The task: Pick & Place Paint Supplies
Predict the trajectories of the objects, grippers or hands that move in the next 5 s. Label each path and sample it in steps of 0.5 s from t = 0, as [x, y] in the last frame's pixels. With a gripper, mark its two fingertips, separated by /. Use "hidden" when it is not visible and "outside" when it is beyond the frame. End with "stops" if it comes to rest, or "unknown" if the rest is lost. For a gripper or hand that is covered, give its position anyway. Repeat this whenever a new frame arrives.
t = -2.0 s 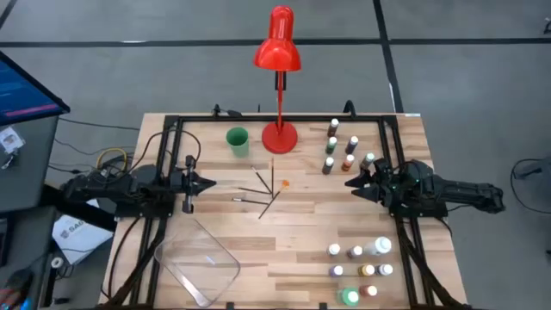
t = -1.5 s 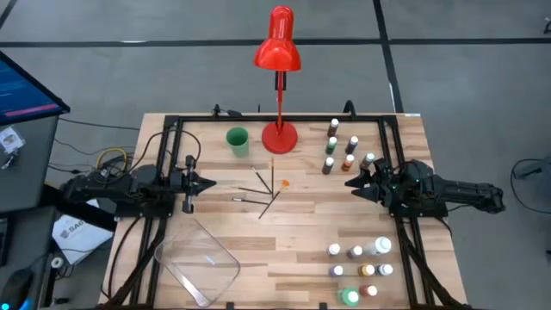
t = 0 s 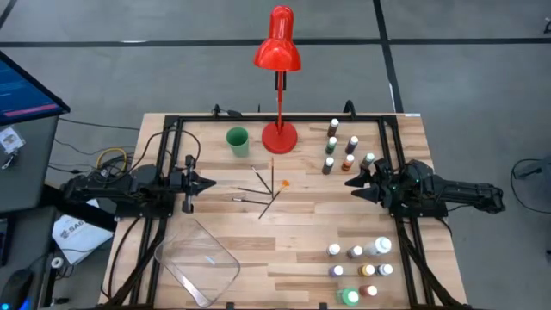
robot's right gripper: [351, 192]/[345, 184] [351, 188]/[345, 184] [349, 171]/[345, 172] [354, 159]/[349, 159] [312, 165]/[318, 163] [289, 177]/[302, 175] [281, 190]/[295, 192] [278, 187]/[291, 191] [280, 178]/[292, 183] [278, 184]/[290, 190] [285, 187]/[289, 189]

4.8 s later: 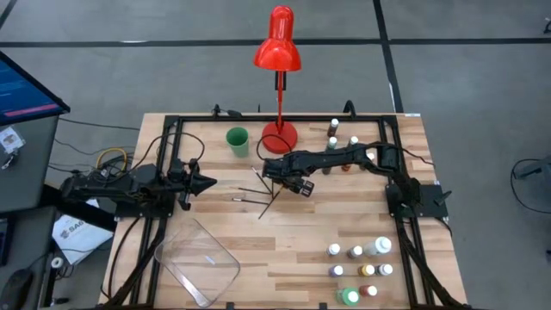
orange fan paintbrush: [273, 200] [276, 201] [282, 201] [257, 169] [237, 123] [238, 126] [236, 132] [234, 138] [232, 143] stops
robot's right gripper: [282, 186]/[290, 190] [287, 188]/[290, 189] [288, 182]/[288, 182] [256, 141]/[256, 141] [239, 111]/[239, 111] [238, 109]/[238, 109] [235, 121]/[235, 121] [234, 123]/[236, 121] [252, 121]/[258, 114] [275, 154]/[284, 150] [270, 160]/[281, 156]

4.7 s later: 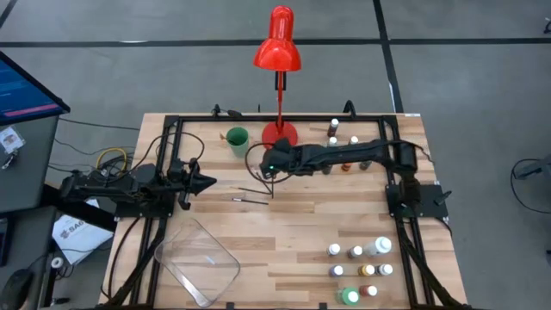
thin brown-tipped paintbrush: [273, 177] [273, 177] [273, 177] [273, 177] [273, 177] [274, 178] [272, 176] [257, 156] [244, 136] [238, 128] [233, 129]
robot's right gripper: [273, 160]/[283, 156] [268, 159]/[279, 156] [266, 161]/[278, 159] [263, 160]/[275, 158] [266, 162]/[274, 161] [271, 162]/[271, 162] [267, 156]/[267, 156] [241, 129]/[241, 129] [235, 108]/[235, 108] [225, 102]/[225, 102] [224, 106]/[224, 106]

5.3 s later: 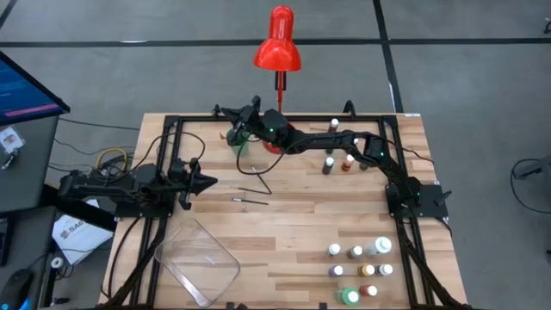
thin brown-tipped paintbrush: [232, 129] [232, 135] [232, 138] stops
robot's right gripper: [223, 109]/[223, 109] [222, 113]/[222, 113] [221, 117]/[221, 116] [218, 118]/[222, 112] [249, 145]/[255, 138] [249, 166]/[257, 158] [248, 168]/[256, 160] [252, 170]/[258, 165] [259, 168]/[259, 168] [254, 151]/[254, 151] [253, 169]/[258, 163]

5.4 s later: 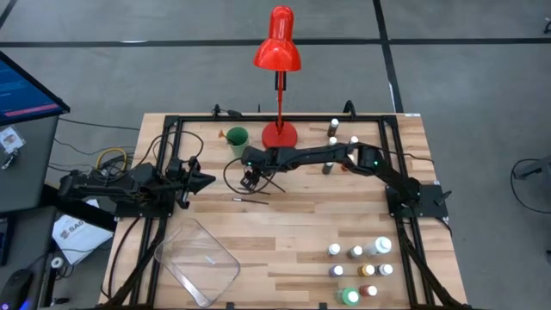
black paintbrush with silver ferrule: [271, 182] [271, 182] [271, 182] [270, 180] [272, 181] [261, 165] [238, 136] [230, 128] [229, 127] [231, 132] [232, 135]
robot's right gripper: [248, 175]/[254, 168] [248, 174]/[254, 166] [252, 176]/[258, 168] [257, 174]/[259, 172] [258, 171]/[258, 171] [247, 157]/[247, 157] [222, 120]/[222, 120] [217, 110]/[217, 110] [218, 110]/[218, 110] [217, 116]/[217, 116] [217, 119]/[217, 119]

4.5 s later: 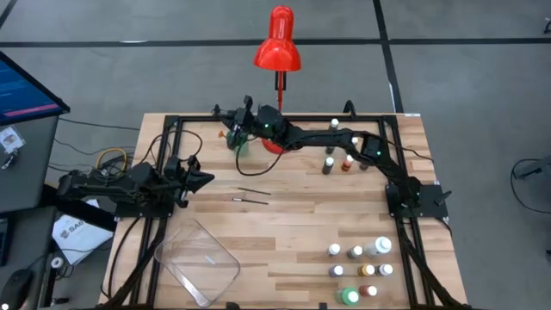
thin black paintbrush with gold ferrule: [251, 190] [251, 190] [251, 190] [251, 190] [251, 190] [251, 190] [251, 190] [251, 188] [251, 186] [243, 162] [236, 137]
robot's right gripper: [217, 116]/[217, 116] [217, 119]/[217, 119] [219, 121]/[221, 117] [233, 165]/[235, 157] [231, 186]/[234, 174] [228, 190]/[231, 178] [227, 188]/[229, 178] [230, 188]/[232, 180] [235, 186]/[235, 186] [230, 174]/[230, 174] [223, 136]/[223, 136]

